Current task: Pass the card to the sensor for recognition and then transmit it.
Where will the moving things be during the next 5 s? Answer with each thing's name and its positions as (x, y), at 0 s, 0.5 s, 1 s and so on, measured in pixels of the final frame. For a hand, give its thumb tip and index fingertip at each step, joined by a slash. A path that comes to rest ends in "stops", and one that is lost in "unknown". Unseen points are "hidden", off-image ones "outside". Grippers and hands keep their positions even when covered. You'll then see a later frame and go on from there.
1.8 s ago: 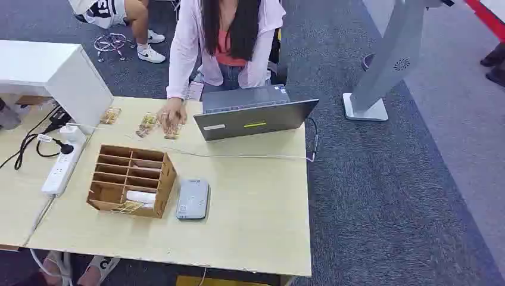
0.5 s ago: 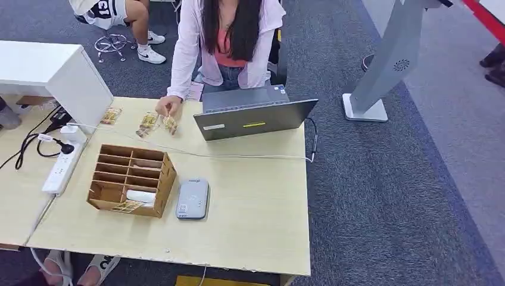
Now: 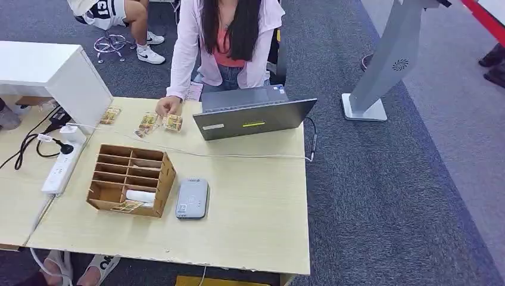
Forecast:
yellow printed card: (173, 122) (139, 115) (106, 108) (73, 101) (82, 108) (150, 131) (187, 155) (201, 180) (202, 186) (182, 152) (129, 112)
grey robot hand: outside outside outside (64, 106)/(65, 94) (74, 110)/(74, 103) (143, 133)/(145, 126) (180, 156)/(183, 149) (195, 181)/(199, 172) (196, 187)/(200, 178) (175, 154)/(178, 147) (122, 114)/(122, 107)
human hand on the left: (169, 115)/(163, 118) (140, 109)/(135, 110) (112, 103)/(107, 102) (84, 96)/(79, 94) (132, 107)/(126, 113) (156, 123)/(149, 124) (160, 126)/(153, 126) (159, 126)/(152, 126) (159, 126)/(152, 126) (160, 126)/(153, 126) (138, 120)/(131, 119)

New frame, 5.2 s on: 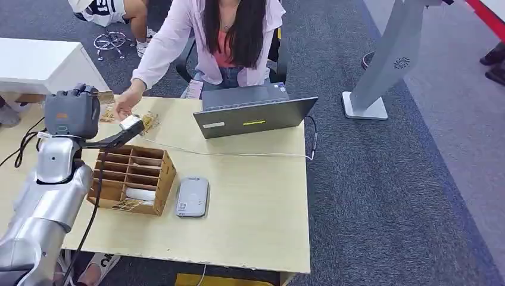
yellow printed card: (102, 98) (105, 100) (166, 127) (162, 130) stops
grey robot hand: (95, 100)/(95, 92) (99, 107)/(97, 96) (131, 143)/(116, 97) (142, 176)/(123, 133) (153, 221)/(148, 174) (140, 218)/(131, 172) (128, 215)/(115, 170) (115, 213)/(99, 168) (123, 212)/(107, 166) (122, 210)/(113, 173) (113, 195)/(114, 188)
human hand on the left: (123, 116)/(115, 114) (111, 97)/(106, 107) (158, 127)/(151, 130) (212, 2)/(215, 0) (232, 7)/(234, 3) (213, 46)/(210, 46) (193, 85)/(185, 89) (174, 123)/(161, 132) stops

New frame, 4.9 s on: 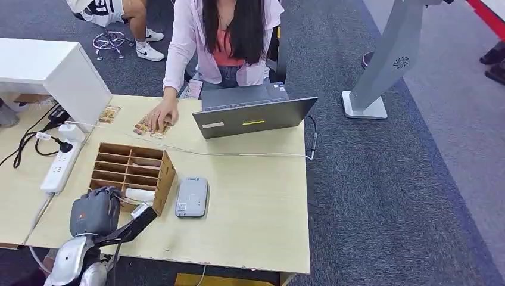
yellow printed card: (126, 201) (131, 220) (136, 239) (138, 248) stops
grey robot hand: (117, 201)/(118, 194) (100, 174)/(102, 167) (83, 148)/(86, 141) (90, 148)/(90, 132) (113, 166)/(108, 136) (136, 184)/(126, 139) (142, 190)/(132, 143) (144, 194)/(134, 147) (145, 199)/(136, 152) (141, 208)/(133, 161) (138, 217)/(130, 171)
human hand on the left: (173, 123)/(161, 131) (173, 123)/(162, 131) (174, 123)/(162, 130) (165, 129)/(153, 136) (149, 139)/(137, 146) (133, 150)/(122, 156) (130, 167)/(119, 173) (131, 187)/(119, 191) (137, 194)/(126, 197) (166, 153)/(158, 157) (195, 112)/(191, 117)

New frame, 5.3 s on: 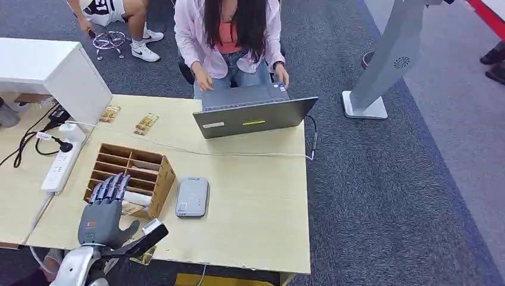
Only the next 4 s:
yellow printed card: (128, 208) (127, 208) (125, 207) (120, 189) (97, 146) hidden (42, 110) (132, 104) (163, 113)
dark smartphone: hidden hidden hidden hidden hidden (180, 101) (174, 115) stops
grey robot hand: (137, 222)/(128, 176) (129, 221)/(119, 177) (122, 211)/(121, 197) (111, 190)/(112, 182) (84, 146)/(86, 138) (41, 106)/(42, 97) (36, 109)/(30, 96) (60, 135)/(35, 96) (41, 207)/(7, 208)
human hand on the left: (212, 87)/(210, 92) outside outside outside outside (152, 90)/(139, 99) (80, 105)/(74, 112) (135, 99)/(129, 105) (171, 86)/(167, 91)
human hand on the right: (279, 81)/(285, 88) outside outside outside (271, 24)/(258, 26) (246, 46)/(233, 56) (246, 71)/(239, 79) (250, 82)/(246, 87) outside

